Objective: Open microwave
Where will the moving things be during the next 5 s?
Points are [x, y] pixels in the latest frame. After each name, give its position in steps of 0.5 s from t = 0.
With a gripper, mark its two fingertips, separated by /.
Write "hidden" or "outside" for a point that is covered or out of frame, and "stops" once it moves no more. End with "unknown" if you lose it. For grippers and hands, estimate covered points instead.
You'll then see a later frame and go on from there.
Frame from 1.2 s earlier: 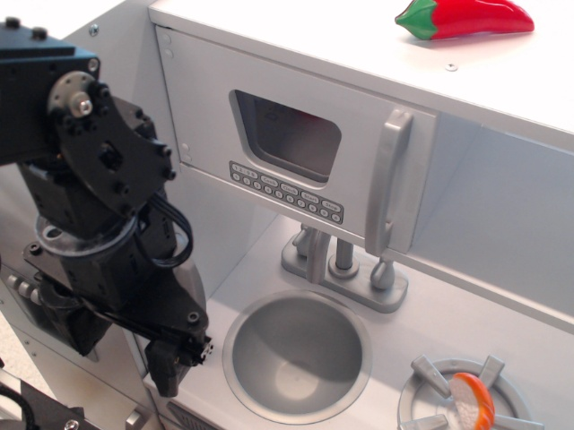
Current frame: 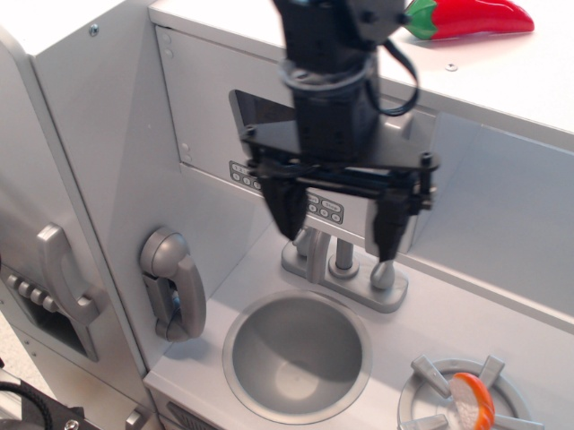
white microwave door with gray handle: [295, 143] [295, 143] [295, 143] [290, 150] [280, 161] [269, 172] [269, 172] [265, 175] [247, 184] [185, 202] [117, 210]
black robot gripper: [291, 237]/[386, 260] [329, 203]/[419, 218] [359, 182]/[425, 191] [355, 191]/[395, 198] [318, 229]/[361, 242] [274, 300]/[344, 333] [387, 309]/[489, 348] [404, 272]/[506, 302] [334, 228]/[425, 248] [237, 230]/[322, 252] [141, 251]/[215, 285]

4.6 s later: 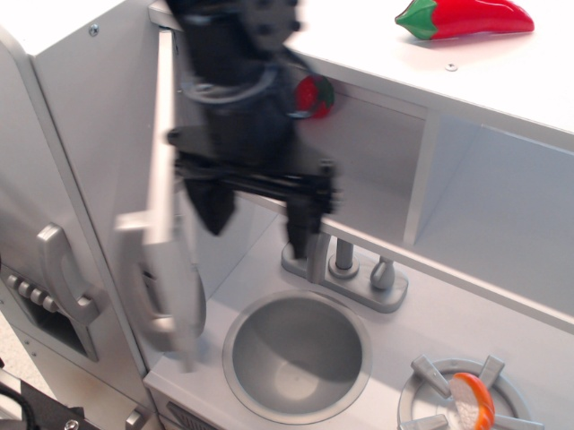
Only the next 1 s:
white microwave door with gray handle: [169, 206] [116, 209] [112, 208]
black robot gripper: [215, 233]/[300, 257] [141, 247]/[216, 279] [141, 225]/[223, 251]

